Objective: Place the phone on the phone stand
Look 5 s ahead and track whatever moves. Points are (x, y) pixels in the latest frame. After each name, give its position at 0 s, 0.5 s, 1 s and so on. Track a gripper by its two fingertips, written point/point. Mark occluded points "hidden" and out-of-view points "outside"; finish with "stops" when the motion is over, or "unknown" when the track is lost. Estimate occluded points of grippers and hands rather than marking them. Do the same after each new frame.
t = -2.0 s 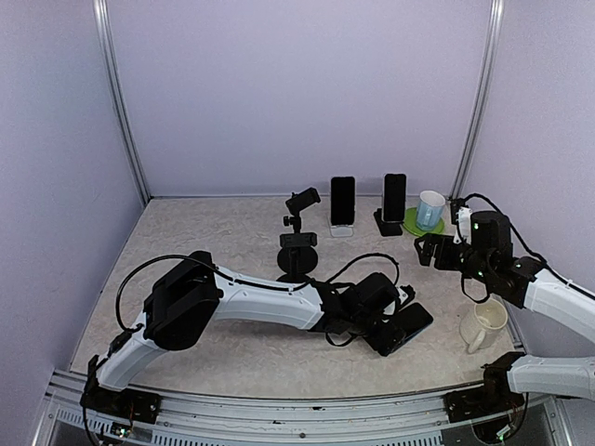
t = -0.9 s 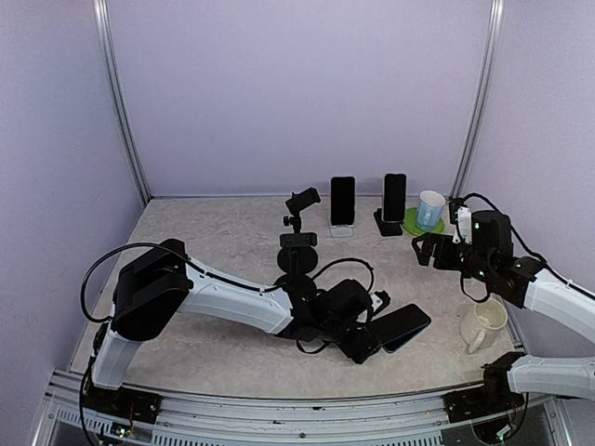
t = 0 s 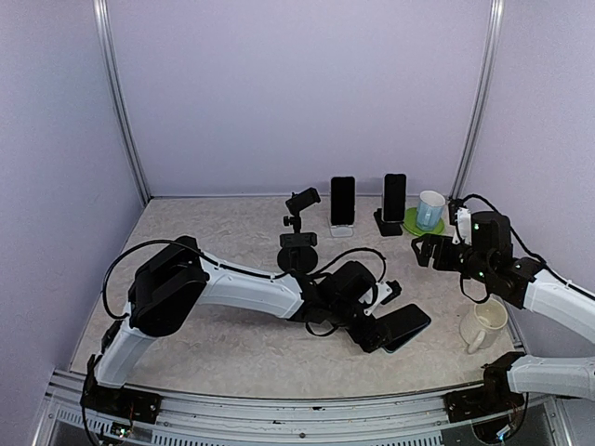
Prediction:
black phone with blue edge: (397, 326) (397, 326) (397, 326) (397, 326) (388, 327) (370, 324) (363, 322) (357, 322) (360, 315) stops
left gripper: (390, 339)/(379, 324) (392, 337)/(383, 324) (393, 337)/(385, 325) (390, 336)/(385, 327) (378, 337)/(373, 329) (363, 339)/(358, 330) (359, 339)/(353, 330) (353, 340)/(348, 331) (358, 334)/(351, 324) stops
right gripper: (411, 242)/(421, 264) (411, 242)/(421, 264) (411, 242)/(420, 263) (410, 242)/(420, 263) (408, 246)/(419, 267) (389, 270)/(406, 286) (377, 288)/(395, 301) (372, 296)/(390, 308) (375, 289)/(388, 305) (367, 290)/(377, 301) (363, 290)/(372, 300)

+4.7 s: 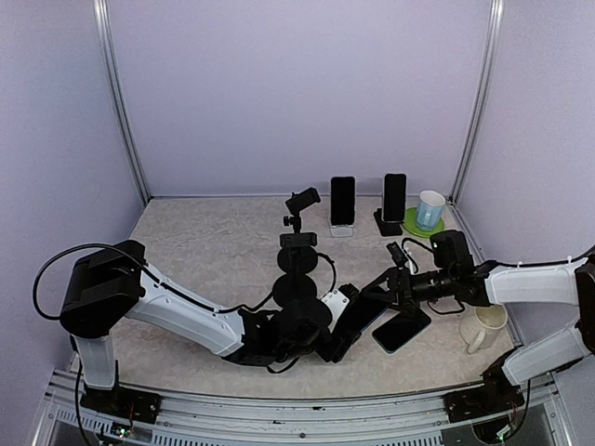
black phone with blue edge: (360, 313) (362, 311) (363, 308) (363, 308) (363, 308) (363, 306) (365, 308) (372, 298) (380, 283) stops
left gripper: (359, 333)/(352, 323) (362, 331)/(355, 322) (365, 331)/(357, 321) (365, 331)/(357, 321) (365, 331)/(357, 321) (365, 331)/(357, 321) (365, 331)/(353, 320) (345, 308)/(332, 301) (318, 279)/(306, 275) (299, 272)/(294, 258) (298, 260)/(291, 246)
right gripper: (363, 290)/(372, 299) (363, 291)/(372, 300) (363, 291)/(369, 300) (362, 292)/(367, 299) (362, 293)/(366, 298) (361, 292)/(366, 297) (367, 294)/(370, 298) (375, 284)/(378, 288) (382, 270)/(385, 274) (385, 271)/(388, 275) (387, 268)/(389, 272)

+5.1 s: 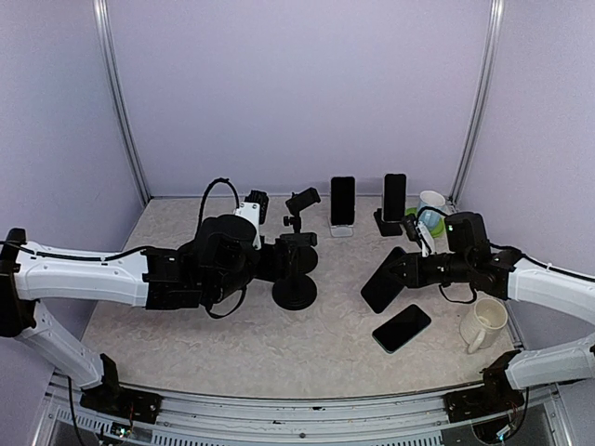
black phone stand with tilted clamp: (298, 236) (298, 236) (298, 236) (298, 236) (298, 236) (298, 236) (298, 236) (298, 236) (281, 232) (251, 233) (234, 256)
left gripper: (297, 258)/(291, 244) (299, 258)/(292, 244) (302, 224)/(296, 210) (302, 217)/(297, 202) (301, 217)/(297, 203) (302, 212)/(299, 200) (301, 212)/(298, 202) (299, 213)/(297, 205) (283, 209)/(281, 202) (250, 210)/(247, 202) (228, 231)/(224, 222)

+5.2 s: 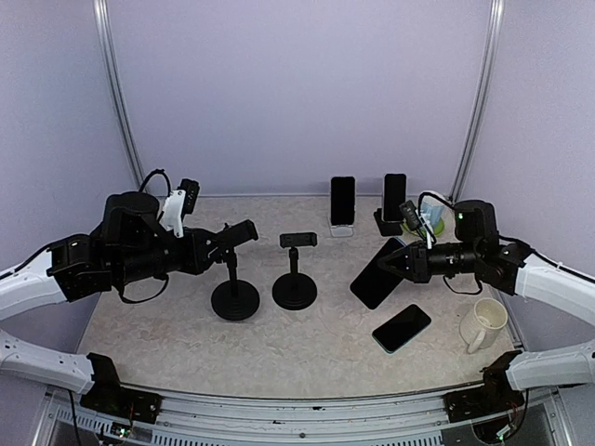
black phone with blue edge: (379, 273) (361, 284) (338, 298) (326, 303) (317, 305) (305, 305) (300, 304) (320, 294) (330, 292) (332, 294) (335, 296)
black phone stand with tilted clamp: (235, 274) (274, 309) (283, 313) (284, 313) (284, 313) (282, 312) (280, 314) (276, 314) (279, 317) (285, 320) (291, 323)
left gripper: (230, 248)/(226, 240) (270, 285)/(266, 275) (277, 291)/(273, 281) (277, 291)/(273, 282) (279, 290)/(275, 281) (279, 289)/(275, 281) (277, 290)/(274, 282) (274, 289)/(270, 280) (275, 291)/(272, 280) (279, 295)/(277, 281) (283, 299)/(282, 283)
right gripper: (377, 262)/(381, 266) (359, 272)/(364, 276) (334, 287)/(339, 290) (324, 291)/(328, 294) (313, 293)/(318, 296) (301, 293)/(306, 296) (296, 293)/(301, 295) (315, 283)/(320, 286) (325, 283)/(329, 284) (328, 289)/(333, 286) (331, 294)/(336, 288)

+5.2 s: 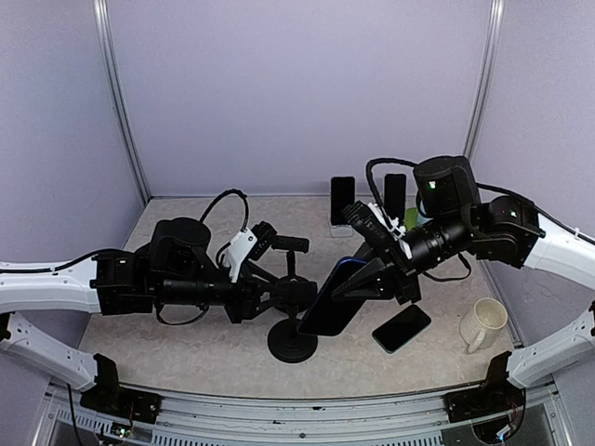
black phone with blue edge: (336, 296) (337, 272) (358, 228) (360, 226) (360, 227) (349, 237) (324, 259) (314, 272) (301, 296) (289, 307) (287, 310)
left gripper: (284, 300)/(284, 283) (283, 294)/(259, 265) (283, 308)/(273, 295) (281, 302)/(275, 291) (280, 299)/(275, 289) (280, 298)/(276, 288) (281, 298)/(278, 289) (284, 297)/(280, 288) (289, 296)/(285, 285) (290, 298)/(286, 288) (289, 300)/(286, 290)
right gripper: (332, 295)/(337, 289) (333, 271)/(337, 265) (354, 224)/(359, 220) (357, 222)/(362, 218) (357, 223)/(362, 219) (346, 232)/(351, 228) (320, 255)/(325, 250) (310, 269)/(315, 264) (298, 294)/(301, 287) (285, 305)/(288, 297) (284, 309)/(287, 301)

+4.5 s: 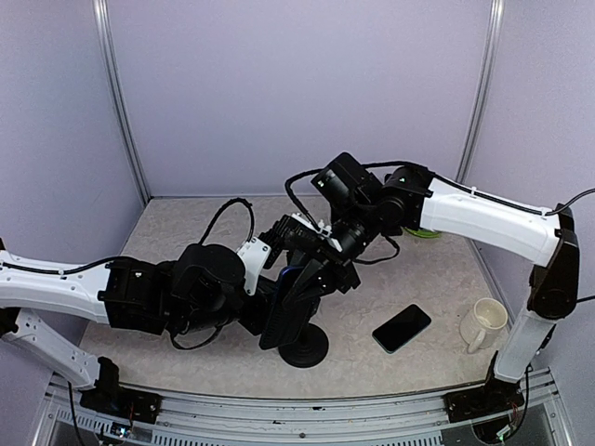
black phone with blue edge: (287, 308) (287, 310) (286, 313) (286, 311) (286, 308) (286, 304) (286, 300) (286, 296) (285, 291) (280, 288) (276, 285)
black phone stand with tilted clamp: (301, 328) (300, 330) (299, 333) (299, 330) (298, 328) (296, 325) (293, 322) (290, 320) (288, 318) stops
left gripper: (290, 298)/(286, 288) (289, 300)/(285, 290) (288, 302)/(284, 292) (287, 300)/(284, 290) (286, 298)/(283, 288) (284, 296)/(281, 286) (283, 295)/(279, 284) (281, 291)/(277, 281) (278, 288)/(274, 277) (273, 285)/(268, 273) (268, 283)/(262, 270)
right gripper: (284, 306)/(287, 298) (284, 309)/(287, 301) (284, 312)/(287, 305) (284, 309)/(286, 302) (283, 307)/(285, 299) (282, 302)/(285, 295) (281, 297)/(284, 291) (280, 292)/(284, 286) (278, 287)/(283, 282) (273, 284)/(278, 278) (269, 280)/(274, 275)

